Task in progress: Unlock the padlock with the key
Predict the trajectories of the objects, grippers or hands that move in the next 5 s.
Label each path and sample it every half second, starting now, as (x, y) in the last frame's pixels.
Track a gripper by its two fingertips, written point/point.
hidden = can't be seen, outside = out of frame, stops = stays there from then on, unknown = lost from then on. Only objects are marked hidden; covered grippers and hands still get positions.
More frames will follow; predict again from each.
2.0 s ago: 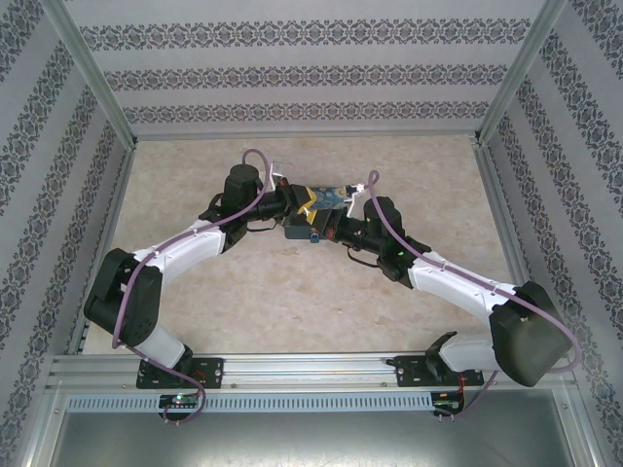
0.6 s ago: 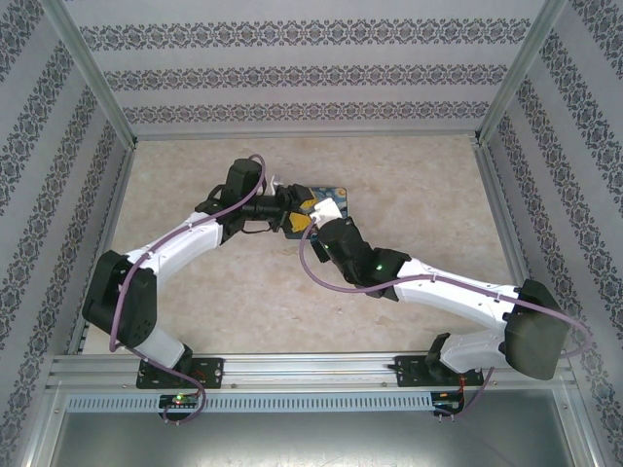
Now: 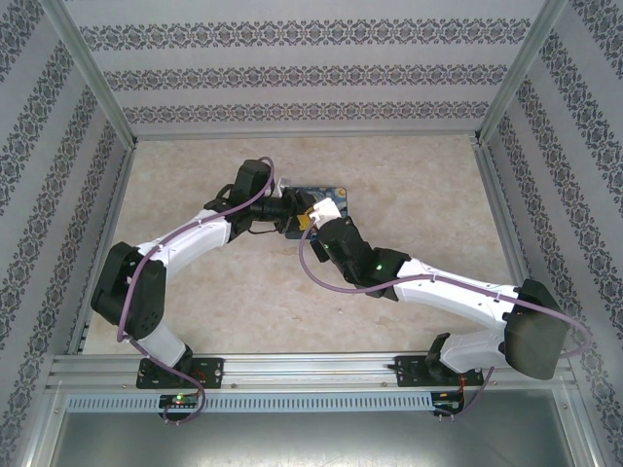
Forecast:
small silver key on ring: hidden hidden (308, 209) (305, 193) (302, 181) (303, 178) (305, 179) (304, 180) (304, 181) (310, 186) (325, 195)
robot's left gripper: (319, 219)/(322, 210) (321, 215)/(321, 215) (316, 208)/(316, 208) (306, 180)/(306, 180) (300, 169)/(300, 169) (302, 170)/(303, 170) (304, 169)/(304, 169) (304, 169)/(304, 169) (305, 170)/(305, 170) (303, 175)/(306, 170) (270, 195)/(289, 185)
robot's right gripper: (323, 223)/(323, 223) (321, 222)/(322, 222) (338, 204)/(360, 203) (331, 190)/(341, 197) (315, 171)/(318, 179) (309, 169)/(310, 175) (308, 176)/(310, 182) (307, 179)/(308, 182) (305, 181)/(305, 182) (309, 188)/(309, 189) (327, 188)/(327, 189)

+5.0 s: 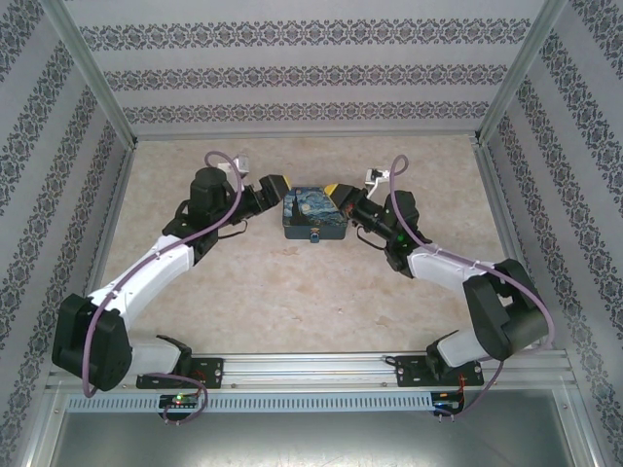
blue Starry Night tin box: (315, 213) (315, 213) (315, 213) (319, 210) (322, 207) (325, 204) stops
robot's left gripper: (271, 194)/(289, 184) (278, 245)/(301, 244) (296, 249)/(314, 250) (302, 236)/(318, 239) (313, 228)/(327, 231) (322, 233)/(333, 232) (321, 230)/(331, 226) (321, 227)/(330, 220) stops

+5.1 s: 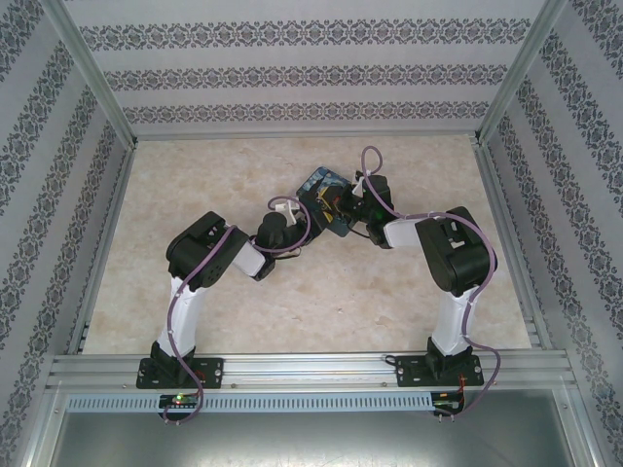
blue Starry Night tin box: (329, 201) (330, 200) (330, 200) (330, 200) (330, 200) (330, 200) (331, 200) (331, 199) (329, 201) (328, 210) (328, 214)
small blue padlock: hidden hidden hidden (319, 223) (319, 223) hidden hidden hidden hidden (315, 236) (317, 234)
small silver key on ring: hidden hidden hidden hidden hidden hidden hidden hidden (332, 212) (345, 245) (349, 261)
robot's left gripper: (322, 224)/(328, 218) (324, 221)/(329, 217) (322, 222)/(328, 217) (313, 221)/(320, 215) (315, 220)/(321, 216) (316, 222)/(323, 220) (318, 222)/(323, 221) (321, 222)/(323, 221) (319, 228)/(321, 228) (312, 235)/(314, 234) (317, 236)/(318, 234)
robot's right gripper: (322, 194)/(322, 194) (322, 193)/(322, 194) (322, 193)/(322, 193) (322, 193)/(322, 194) (322, 193)/(322, 194) (323, 193)/(323, 193) (322, 193)/(323, 193) (323, 192)/(323, 192) (334, 199)/(334, 199) (350, 243)/(350, 243) (349, 255)/(349, 256)

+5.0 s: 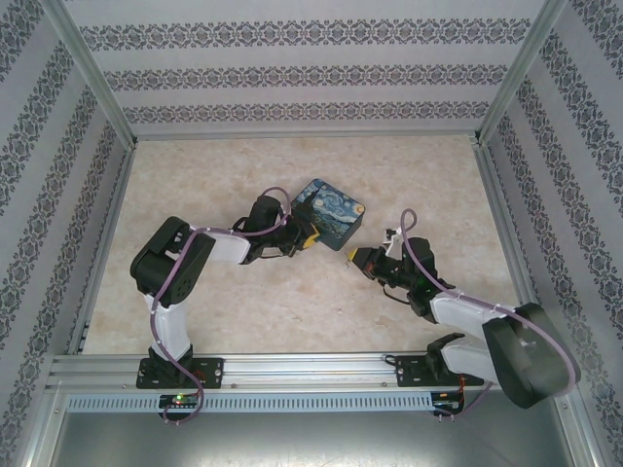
small blue padlock: (317, 234) (320, 222) (321, 213) (319, 230) stops
small silver key on ring: (349, 261) (340, 253) (333, 241) (328, 240) (327, 246) (326, 248) (326, 246) (324, 245) stops
robot's left gripper: (317, 236)/(318, 235) (321, 225)/(321, 223) (322, 214)/(322, 212) (318, 232)/(319, 230) stops
robot's right gripper: (349, 255)/(349, 255) (340, 251)/(340, 251) (333, 234)/(334, 234) (330, 233)/(330, 233) (329, 242)/(329, 242) (328, 244)/(329, 244) (328, 242)/(328, 242) (327, 240)/(327, 240) stops

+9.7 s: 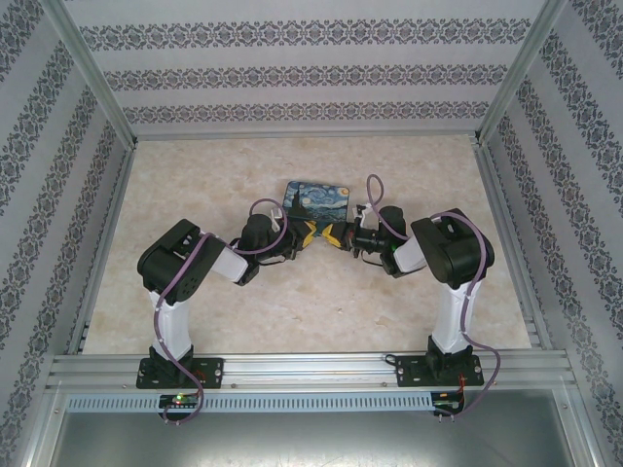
blue Starry Night tin box: (315, 208) (313, 212) (312, 210) (309, 208) (306, 207) (304, 206) (303, 205) (303, 206) (308, 208) (317, 213) (325, 218)
small blue padlock: (315, 231) (314, 234) (314, 233) (314, 232) (312, 231) (311, 229) (311, 228) (311, 227) (313, 228) (319, 235) (325, 242)
small silver key on ring: (321, 237) (319, 242) (321, 238) (320, 237) (318, 235) (317, 234) (316, 233) (316, 232) (317, 232) (323, 240) (329, 248)
robot's left gripper: (315, 232)/(315, 231) (312, 237)/(312, 235) (313, 234)/(314, 232) (312, 232)/(312, 230) (310, 232)/(310, 230) (308, 230)/(308, 228) (308, 229)/(308, 228) (308, 227)/(308, 225) (310, 228)/(310, 226) (310, 228)/(310, 226) (324, 243)/(324, 241)
robot's right gripper: (325, 231)/(325, 231) (321, 237)/(321, 237) (324, 231)/(324, 232) (322, 230)/(322, 230) (321, 230)/(321, 230) (318, 226)/(318, 227) (318, 226)/(318, 227) (318, 224)/(318, 224) (316, 223)/(316, 224) (316, 223)/(316, 227) (326, 233)/(330, 248)

